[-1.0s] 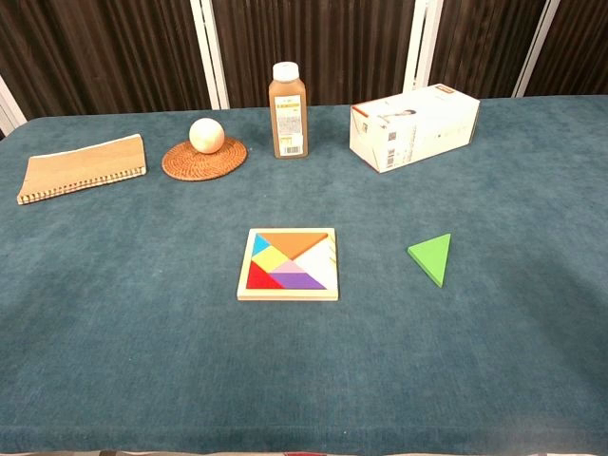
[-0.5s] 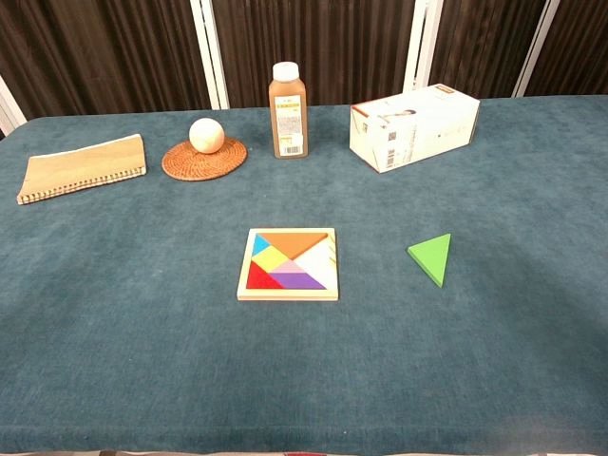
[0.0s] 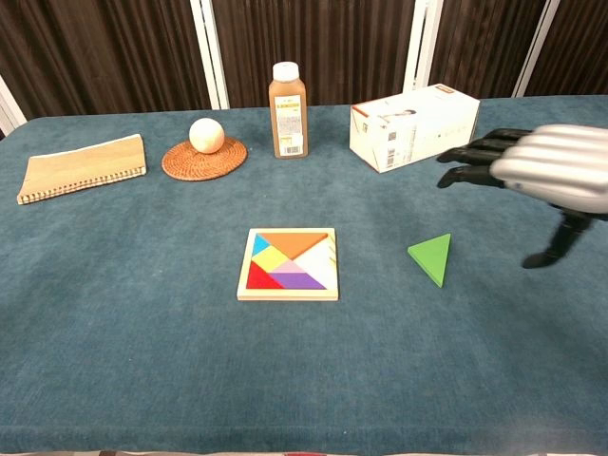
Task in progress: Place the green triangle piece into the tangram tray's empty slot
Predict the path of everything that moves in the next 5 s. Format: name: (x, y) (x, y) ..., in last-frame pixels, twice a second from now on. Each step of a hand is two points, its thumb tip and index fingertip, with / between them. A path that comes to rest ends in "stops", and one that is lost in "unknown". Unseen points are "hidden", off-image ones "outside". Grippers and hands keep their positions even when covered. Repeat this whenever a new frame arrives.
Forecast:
green triangle piece: (432, 257) (432, 257) (432, 257) (431, 256) (424, 248) (357, 228) (331, 236) (324, 245) (320, 254) (317, 259) (316, 260)
silver robot hand: (524, 264)/(439, 185) (465, 264)/(417, 223) (449, 269)/(415, 240) (446, 266)/(419, 241) (438, 259)/(412, 233) (371, 240)/(348, 212) (345, 245)/(324, 218) (338, 252)/(317, 228) (335, 261)/(313, 236) (333, 266)/(310, 241) (332, 268)/(309, 242)

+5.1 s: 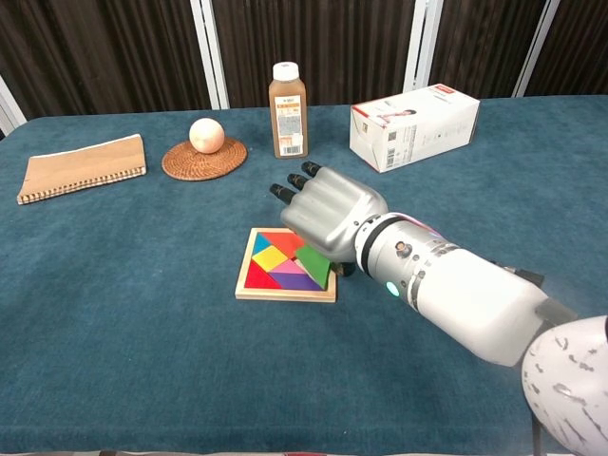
silver robot hand: (332, 268)/(309, 242) (329, 265)/(308, 240) (349, 255)/(307, 219) (349, 288)/(290, 244) (353, 302)/(293, 260) (359, 301)/(298, 260) (366, 293)/(305, 249) (364, 272)/(300, 220) (363, 276)/(304, 230) (370, 281)/(310, 237) (440, 270)/(376, 193)

